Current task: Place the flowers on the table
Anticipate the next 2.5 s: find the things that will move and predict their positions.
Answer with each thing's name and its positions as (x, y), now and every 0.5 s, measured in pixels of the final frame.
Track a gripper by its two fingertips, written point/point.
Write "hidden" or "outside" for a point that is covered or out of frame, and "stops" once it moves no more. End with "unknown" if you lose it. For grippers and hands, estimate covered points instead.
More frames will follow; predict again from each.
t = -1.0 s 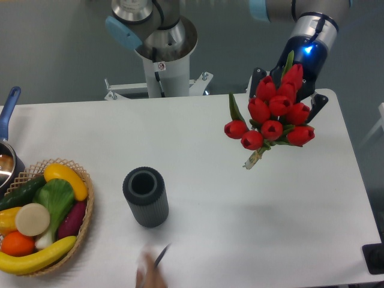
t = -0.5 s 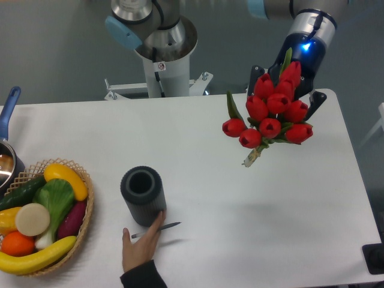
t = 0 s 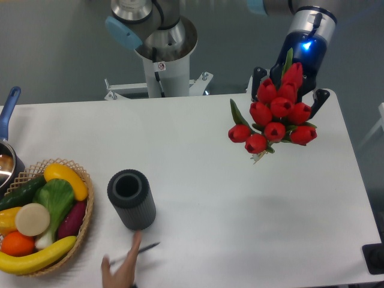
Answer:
red tulip bouquet: (275, 116) (259, 141) (249, 165) (244, 189) (237, 201) (233, 206)
gripper: (285, 137)/(258, 128) (276, 148)/(251, 141) (261, 171)/(239, 165) (259, 188)/(241, 182) (248, 200)/(231, 193) (245, 205)/(225, 196)

